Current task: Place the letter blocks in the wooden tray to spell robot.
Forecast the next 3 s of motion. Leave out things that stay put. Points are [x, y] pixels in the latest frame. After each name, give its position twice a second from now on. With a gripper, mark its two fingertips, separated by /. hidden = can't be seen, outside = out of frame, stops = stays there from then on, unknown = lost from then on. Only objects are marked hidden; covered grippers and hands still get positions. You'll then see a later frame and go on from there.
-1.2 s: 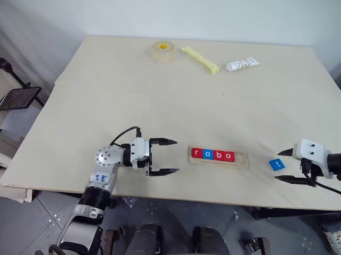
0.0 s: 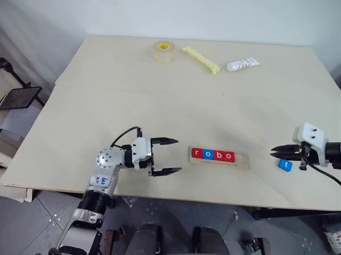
blue letter t block: [285, 165] [284, 164] [285, 163] [278, 162] [257, 153] [243, 154] [240, 157]
right gripper: [271, 150]/[270, 154] [289, 151]/[281, 168] [286, 156]/[281, 168] [278, 156]/[274, 167] [256, 147]/[254, 159] [242, 148]/[241, 159] [235, 147]/[235, 166]

